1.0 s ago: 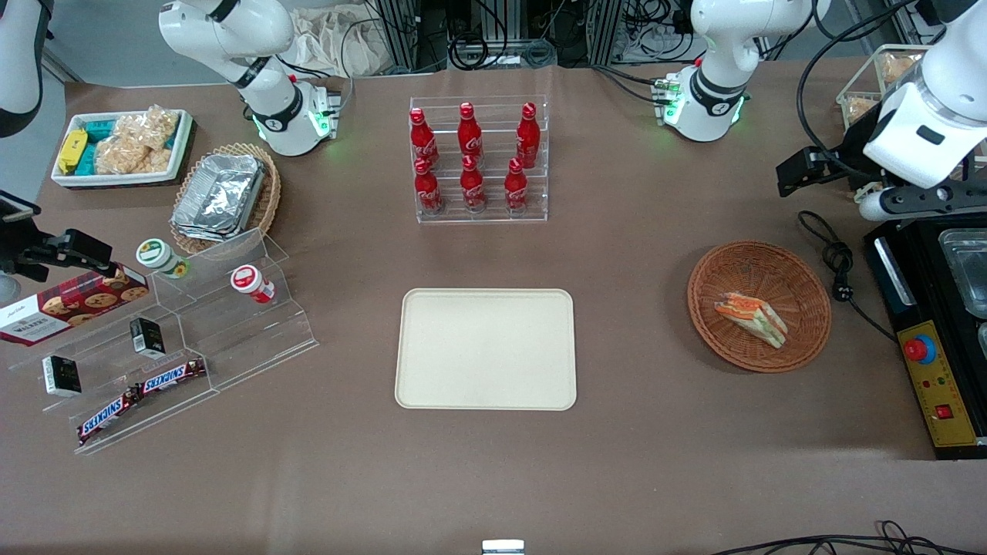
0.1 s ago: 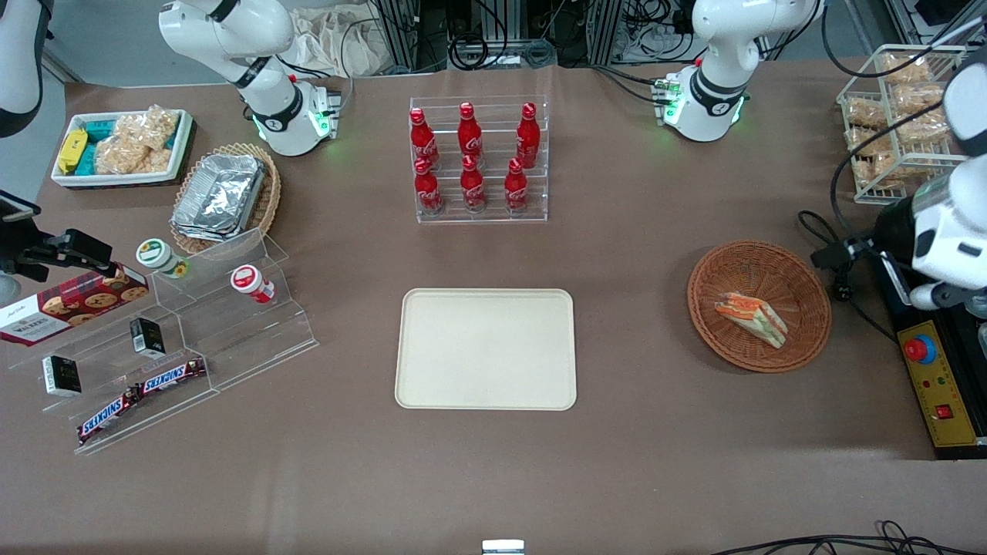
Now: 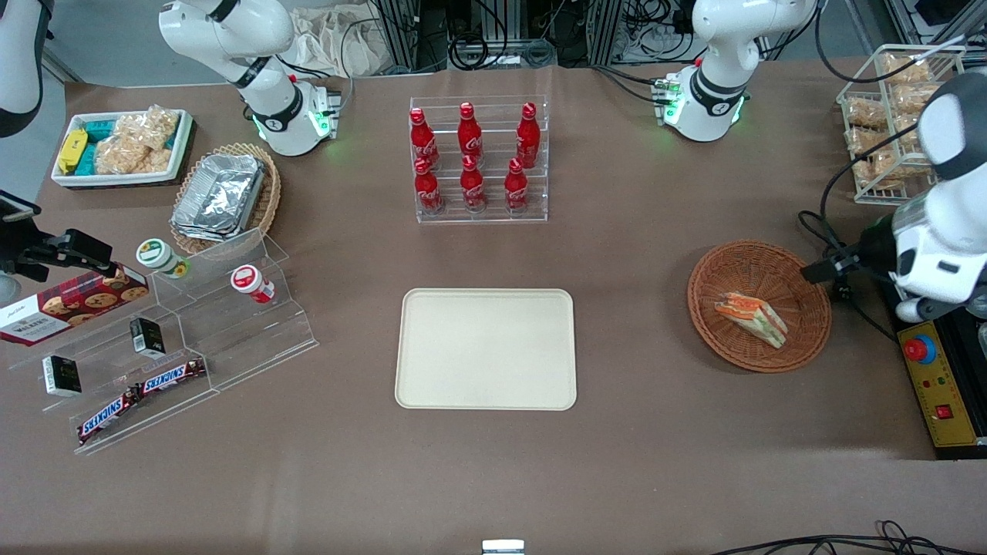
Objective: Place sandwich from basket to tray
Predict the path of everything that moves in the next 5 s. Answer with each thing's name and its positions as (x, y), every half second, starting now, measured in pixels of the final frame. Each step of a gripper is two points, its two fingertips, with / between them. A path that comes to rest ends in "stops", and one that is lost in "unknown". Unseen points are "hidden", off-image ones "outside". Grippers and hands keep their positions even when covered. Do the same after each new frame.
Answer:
wrapped triangular sandwich: (753, 318) (753, 318) (753, 318) (753, 318) (757, 318) (687, 307) (588, 307) (557, 335) stops
gripper: (809, 284)/(854, 262) (769, 334)/(793, 299) (754, 350)/(771, 313) (752, 339)/(761, 320) (764, 336)/(772, 323) (696, 323)/(704, 316) (580, 308)/(590, 306) (550, 338)/(559, 337) (539, 348)/(566, 347) (566, 360)/(610, 347) (612, 339)/(659, 322)

